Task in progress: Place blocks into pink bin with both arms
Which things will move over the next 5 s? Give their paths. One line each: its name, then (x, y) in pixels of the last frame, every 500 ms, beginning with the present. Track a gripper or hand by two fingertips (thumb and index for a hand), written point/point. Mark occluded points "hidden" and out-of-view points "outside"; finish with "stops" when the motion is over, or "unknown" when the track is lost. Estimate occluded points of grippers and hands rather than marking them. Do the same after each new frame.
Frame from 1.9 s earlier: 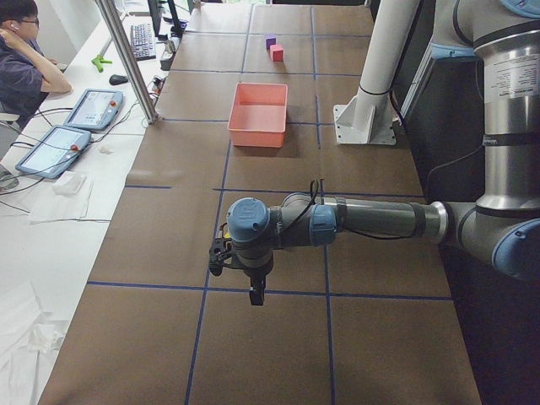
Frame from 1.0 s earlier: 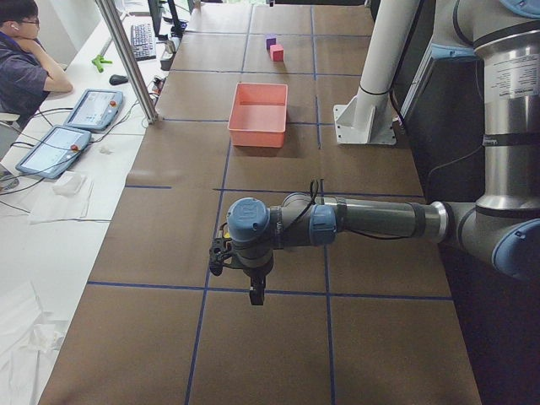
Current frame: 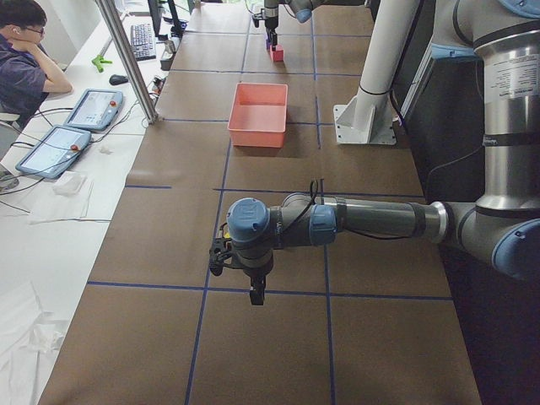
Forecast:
red block: (277, 53) (276, 52) (275, 51) (274, 54) (271, 67) (269, 79) (268, 93) (266, 108) stops
robot's left gripper: (261, 298)/(263, 267) (261, 298)/(264, 267) (261, 299)/(264, 267) (261, 298)/(264, 266) (260, 296)/(263, 264) (260, 295)/(263, 264) (260, 284)/(265, 254) (236, 266)/(247, 238) (227, 256)/(243, 233) (218, 252)/(235, 232) (226, 244)/(241, 225)
robot's right gripper: (274, 52)/(271, 44) (279, 58)/(275, 50) (279, 59)/(276, 53) (273, 57)/(270, 51) (265, 65)/(263, 59) (269, 85)/(269, 79) (268, 94)/(270, 84) (260, 85)/(262, 75) (250, 65)/(250, 56) (251, 39)/(247, 31) (256, 25)/(251, 18)

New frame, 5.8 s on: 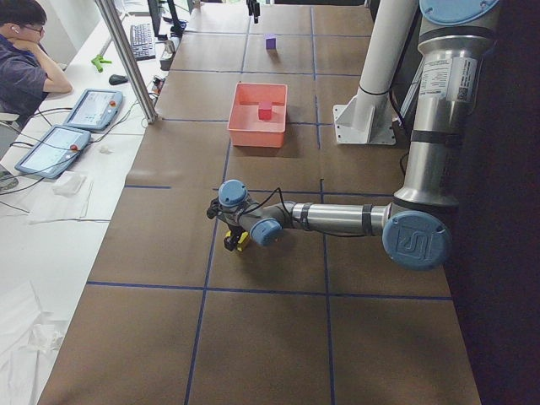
purple block: (271, 42) (271, 42) (271, 42) hidden hidden hidden hidden hidden hidden (257, 39) (256, 50)
yellow block: (238, 240) (231, 217) (230, 189) (245, 151) (259, 112) (265, 118) (269, 128) (272, 132) (272, 132) (272, 132) hidden
robot's left gripper: (236, 247)/(249, 229) (235, 233)/(244, 221) (222, 196)/(229, 184) (234, 146)/(237, 135) (260, 118)/(261, 109) (265, 116)/(267, 102) (266, 116)/(268, 101) (267, 116)/(268, 101) (267, 115)/(269, 100) (263, 123)/(267, 109) (247, 147)/(257, 133)
robot's right gripper: (257, 25)/(252, 18) (257, 24)/(252, 17) (260, 22)/(255, 15) (263, 20)/(257, 14) (265, 21)/(259, 14) (270, 26)/(265, 19) (273, 38)/(269, 30) (275, 45)/(270, 37) (271, 47)/(268, 41) (263, 46)/(260, 40) (257, 52)/(256, 47)

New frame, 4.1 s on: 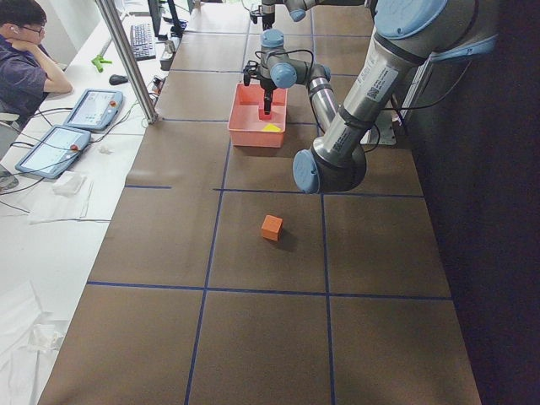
purple block: hidden (257, 39) (256, 53) (256, 71) (257, 91) (258, 107) (259, 122) stops
robot's left gripper: (267, 115)/(269, 100) (261, 127)/(266, 112) (244, 154)/(255, 139) (234, 186)/(248, 170) (236, 199)/(251, 182) (242, 211)/(257, 194) (252, 228)/(263, 208) (259, 234)/(267, 213) (269, 236)/(276, 216) (273, 238)/(280, 219) (273, 230)/(278, 218)
robot's right gripper: (270, 47)/(267, 42) (261, 45)/(259, 40) (257, 56)/(256, 50) (261, 77)/(262, 71) (259, 98)/(262, 91) (254, 107)/(259, 95) (249, 95)/(253, 84) (252, 79)/(254, 70) (254, 76)/(255, 67) (254, 76)/(256, 66) (251, 71)/(252, 62)

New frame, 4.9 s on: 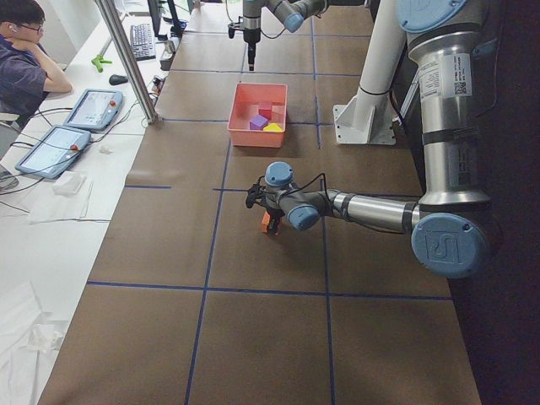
orange block: (271, 223) (266, 202) (260, 165) (255, 119) (252, 102) (251, 106) (249, 110) stops
person's hand: (15, 41)/(8, 38) (18, 40)/(11, 37) (27, 37)/(22, 33) (39, 32)/(37, 26) (39, 32)/(37, 27) (31, 36)/(26, 32) (23, 40)/(15, 37) (19, 42)/(11, 40) stops
robot's left gripper: (274, 232)/(279, 219) (266, 204)/(271, 193) (257, 150)/(260, 140) (258, 110)/(259, 102) (256, 93)/(256, 84) (248, 102)/(250, 88) (235, 138)/(243, 123) (216, 195)/(229, 176) (235, 266)/(245, 240) (250, 287)/(257, 259) (253, 289)/(259, 260)
robot's right gripper: (252, 72)/(253, 63) (247, 61)/(246, 51) (247, 45)/(244, 36) (250, 30)/(245, 22) (253, 27)/(247, 19) (254, 25)/(249, 17) (263, 11)/(257, 4) (274, 4)/outside stops

